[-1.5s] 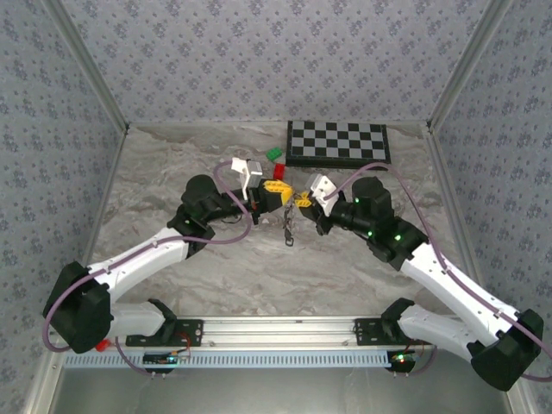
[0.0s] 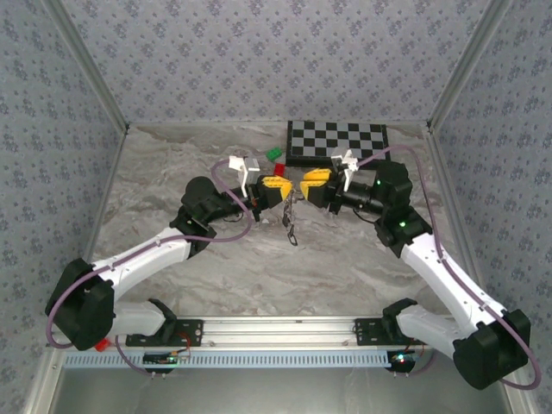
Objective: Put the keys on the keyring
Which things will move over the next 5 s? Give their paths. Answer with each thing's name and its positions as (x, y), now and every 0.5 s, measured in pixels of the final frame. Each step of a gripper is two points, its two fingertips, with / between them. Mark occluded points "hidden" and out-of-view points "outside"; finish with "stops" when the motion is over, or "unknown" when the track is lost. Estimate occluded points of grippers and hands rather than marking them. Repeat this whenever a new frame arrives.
metal keyring with tagged keys: (290, 216) (289, 216) (288, 216) (287, 216) (290, 217) (293, 221) (290, 225) stops
robot's left gripper: (290, 183)/(290, 183) (290, 183)/(290, 183) (290, 183)/(290, 183) (289, 183)/(289, 183) (289, 186)/(290, 190) (286, 187)/(288, 193) (287, 192)/(288, 198) (288, 196)/(289, 201) (289, 200)/(290, 206) (290, 204)/(291, 208) (292, 208)/(292, 208)
robot's right gripper: (301, 184)/(305, 177) (293, 186)/(296, 181) (293, 189)/(295, 184) (293, 186)/(293, 186) (295, 194)/(295, 194) (299, 201)/(299, 201) (296, 201)/(296, 201) (296, 207)/(296, 207) stops

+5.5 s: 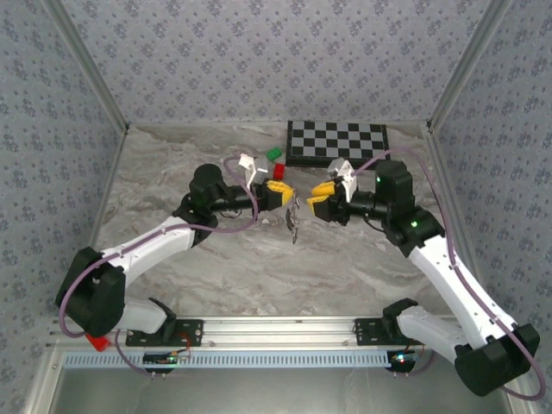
metal keyring with tagged keys: (293, 214) (290, 196) (289, 198) (283, 203) (276, 207) (281, 203) (286, 200) (287, 200) (286, 202) (289, 207) (292, 212)
robot's left gripper: (292, 190)/(292, 190) (288, 171)/(288, 171) (288, 170)/(288, 170) (287, 171)/(287, 171) (287, 173)/(287, 173) (286, 171)/(286, 171) (286, 170)/(286, 170) (286, 170)/(286, 170) (285, 170)/(285, 170) (283, 169)/(285, 173) (281, 176)/(283, 182)
robot's right gripper: (308, 200)/(313, 192) (301, 195)/(308, 184) (292, 192)/(298, 181) (294, 185)/(294, 185) (291, 195)/(292, 193) (304, 187)/(308, 180) (296, 173)/(298, 167) (291, 172)/(293, 166) (289, 171)/(289, 171) (290, 176)/(290, 176) (297, 182)/(297, 182)

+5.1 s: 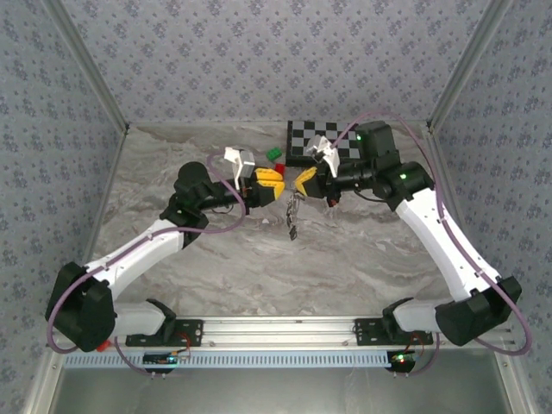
robot's left gripper: (281, 176)/(284, 183) (284, 186)/(286, 192) (286, 187)/(287, 194) (289, 190)/(290, 197) (289, 191)/(291, 199) (288, 190)/(289, 197) (288, 190)/(290, 197) (290, 192)/(291, 197) (291, 194)/(291, 194) (288, 182)/(288, 182) (286, 176)/(286, 176)
robot's right gripper: (297, 184)/(297, 184) (294, 194)/(294, 194) (293, 195)/(293, 195) (292, 198)/(292, 198) (293, 199)/(293, 199) (293, 198)/(293, 198) (292, 196)/(292, 196) (292, 197)/(292, 197) (293, 200)/(295, 194) (303, 191)/(308, 182) (293, 190)/(298, 180)

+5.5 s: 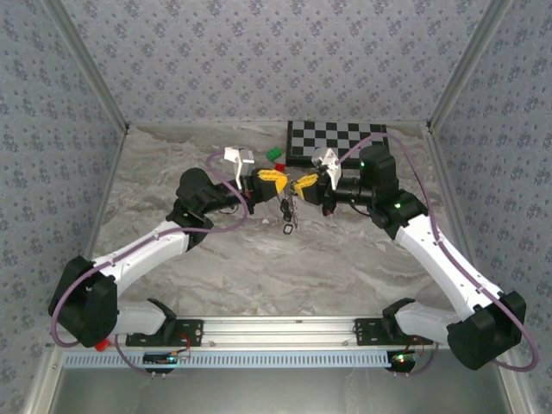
metal keyring with tagged keys: (289, 206) (287, 209) (284, 212) (288, 211) (293, 209) (295, 212) (289, 204) (255, 178) (260, 197) (268, 211) (279, 221)
robot's left gripper: (286, 177)/(286, 177) (286, 178)/(286, 178) (287, 180)/(287, 180) (290, 187)/(290, 187) (290, 186)/(290, 186) (283, 175)/(288, 184) (243, 150)/(264, 169) (214, 148)/(241, 162) (216, 150)/(244, 164) stops
robot's right gripper: (296, 187)/(296, 187) (290, 195)/(291, 194) (298, 190)/(298, 190) (301, 189)/(301, 189) (304, 189)/(304, 189) (308, 187)/(308, 187) (290, 181)/(290, 181) (254, 158)/(254, 158) (270, 186)/(270, 186) (292, 214)/(292, 214) (309, 228)/(309, 228)

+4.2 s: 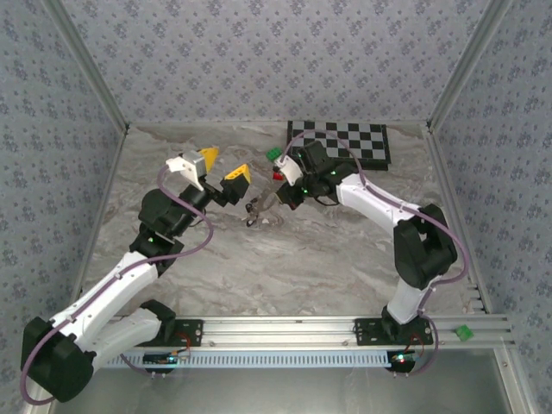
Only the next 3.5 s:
metal keyring with tagged keys: (262, 205) (274, 216) (282, 223) (285, 226) stops
robot's left gripper: (217, 150)/(244, 164) (218, 151)/(245, 164) (220, 151)/(247, 164) (219, 151)/(246, 163) (219, 151)/(246, 163) (220, 154)/(247, 164) (198, 167)/(230, 161) (150, 189)/(181, 185)
robot's right gripper: (279, 195)/(279, 195) (300, 223)/(300, 223) (312, 230)/(312, 230) (317, 240)/(317, 239) (317, 251)/(324, 246) (326, 237)/(338, 231) (353, 202)/(386, 202) (373, 194)/(404, 198)

